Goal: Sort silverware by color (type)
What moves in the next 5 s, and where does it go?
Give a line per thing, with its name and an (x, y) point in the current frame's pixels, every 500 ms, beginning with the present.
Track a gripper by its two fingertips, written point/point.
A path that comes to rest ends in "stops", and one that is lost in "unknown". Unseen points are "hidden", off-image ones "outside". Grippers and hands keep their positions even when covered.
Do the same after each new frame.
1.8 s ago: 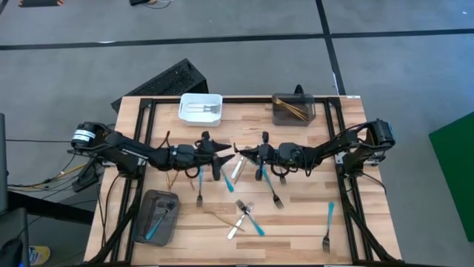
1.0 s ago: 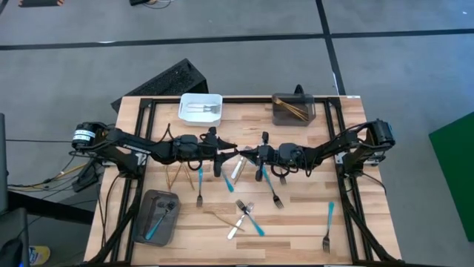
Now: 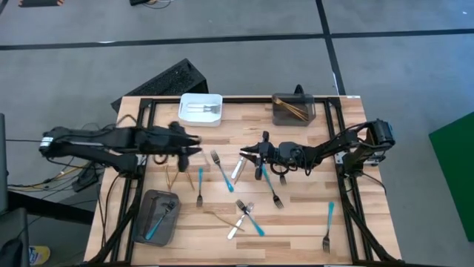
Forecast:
teal-handled fork: (203, 152) (178, 160) (167, 186) (165, 197) (163, 202) (163, 204) stops
robot's left gripper: (199, 144)/(201, 148) (177, 164)/(178, 168) (171, 177)/(172, 182) (169, 184)/(171, 189) (167, 186)/(170, 191) (164, 189)/(167, 193) (165, 190)/(168, 194) (166, 201)/(168, 208) (183, 173)/(186, 182) (174, 192)/(177, 199) (185, 180)/(186, 188)

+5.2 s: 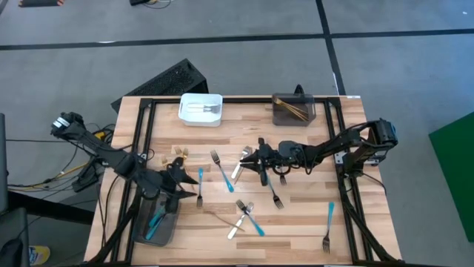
teal-handled fork: (328, 227) (328, 227) (328, 227) (328, 227) (328, 227) (328, 227) (328, 227) (328, 227) (328, 227) (312, 220) (291, 200)
robot's left gripper: (198, 184)/(197, 194) (204, 165)/(206, 174) (210, 158)/(212, 166) (218, 152)/(221, 160) (220, 150)/(221, 158) (222, 156)/(222, 165) (222, 149)/(222, 158) (222, 150)/(222, 159) (221, 150)/(222, 158) stops
robot's right gripper: (240, 165)/(240, 161) (240, 167)/(240, 162) (255, 164)/(256, 160) (285, 177)/(287, 174) (303, 197)/(306, 195) (323, 216)/(327, 215) (323, 226)/(328, 224) (322, 223)/(331, 220) (329, 224)/(336, 221) (315, 225)/(318, 223) (295, 196)/(298, 194)

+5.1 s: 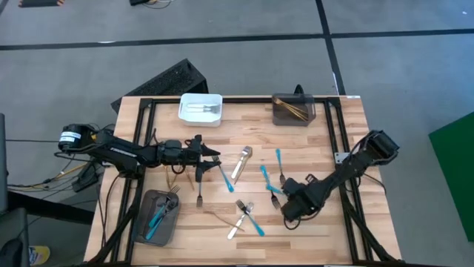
teal-handled fork: (287, 195) (284, 193) (277, 187) (252, 170) (229, 166) (227, 166) (204, 173) (181, 183) (166, 202) (172, 211) (171, 213)
teal-handled fork: (281, 167) (281, 167) (279, 162) (273, 141) (282, 143) stops
teal-handled fork: (272, 187) (271, 186) (269, 179) (264, 159) (257, 161) stops
robot's left gripper: (221, 154)/(221, 162) (221, 155)/(221, 163) (220, 155)/(221, 163) (221, 153)/(222, 161) (222, 155)/(222, 164) (225, 156)/(225, 164) (222, 160)/(222, 161) (182, 178)/(182, 178) (173, 191)/(173, 192) (170, 187)/(172, 193) (178, 176)/(179, 183)
robot's right gripper: (294, 195)/(297, 191) (291, 198)/(293, 193) (283, 181)/(283, 180) (250, 171)/(251, 170) (228, 168)/(228, 167) (226, 169)/(226, 168) (229, 166)/(229, 162) (247, 153)/(249, 149) (256, 151)/(258, 148) (267, 145)/(273, 142) (280, 145)/(288, 143)

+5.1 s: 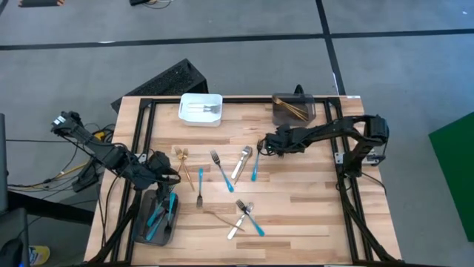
teal-handled fork: (284, 142) (276, 147) (258, 151) (238, 159) (237, 167) (235, 176) (220, 181) (196, 183) (174, 195) (162, 217) (161, 227)
robot's left gripper: (178, 173)/(180, 180) (183, 165)/(186, 172) (202, 170)/(204, 177) (217, 163)/(218, 171) (224, 166)/(222, 175) (235, 172)/(233, 181) (233, 177)/(233, 178) (210, 167)/(210, 167) (174, 195)/(174, 195) (166, 198)/(166, 202) (175, 177)/(178, 184)
robot's right gripper: (281, 146)/(288, 144) (280, 149)/(280, 149) (256, 153)/(257, 153) (237, 165)/(237, 164) (235, 176)/(235, 176) (236, 180)/(236, 180) (236, 180)/(236, 179) (238, 155)/(241, 149) (241, 157)/(244, 151) (242, 158)/(244, 154) (255, 153)/(259, 150)

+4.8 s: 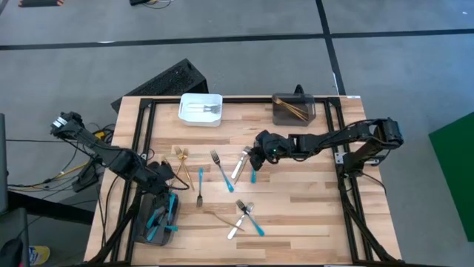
teal-handled fork: (255, 162) (254, 162) (253, 162) (252, 161) (252, 160) (249, 159) (238, 156) (229, 155) (226, 157) stops
white-handled fork: (240, 162) (240, 162) (240, 162) (235, 163) (228, 163) (221, 163) (217, 160) stops
gold utensil: (243, 165) (243, 165) (243, 165) (241, 167) (238, 172) (236, 176) (235, 179) stops
robot's left gripper: (169, 188)/(171, 195) (182, 163)/(185, 170) (184, 160)/(187, 167) (185, 154)/(189, 161) (186, 149)/(190, 157) (189, 149)/(194, 156) (205, 156)/(207, 164) (207, 149)/(209, 157) (217, 151)/(218, 160) (227, 151)/(228, 158) (228, 155)/(228, 155)
robot's right gripper: (247, 154)/(251, 151) (257, 156)/(261, 154) (254, 160)/(260, 157) (252, 156)/(257, 153) (249, 164)/(254, 162) (252, 161)/(252, 161) (240, 154)/(240, 154) (228, 158)/(228, 158) (227, 159)/(227, 159) (228, 161)/(228, 161) (228, 163)/(228, 160)

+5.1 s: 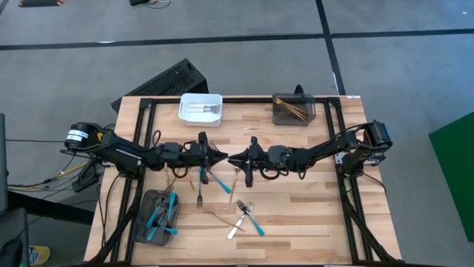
teal-handled fork: (225, 157) (219, 156) (214, 154) (203, 162) (177, 177) (166, 200) (162, 212) (159, 221) (157, 226) stops
robot's left gripper: (228, 155)/(228, 155) (227, 155)/(227, 155) (221, 152)/(221, 152) (207, 159)/(207, 159) (178, 176)/(178, 176) (169, 190)/(169, 191) (172, 187)/(173, 191) (191, 157)/(193, 161) stops
robot's right gripper: (228, 163)/(229, 159) (232, 163)/(234, 157) (235, 163)/(237, 157) (237, 163)/(239, 157) (236, 163)/(238, 157) (236, 165)/(238, 159) (236, 164)/(238, 157) (225, 162)/(227, 158) (213, 173)/(215, 168) (213, 180)/(215, 173) (211, 183)/(213, 176)

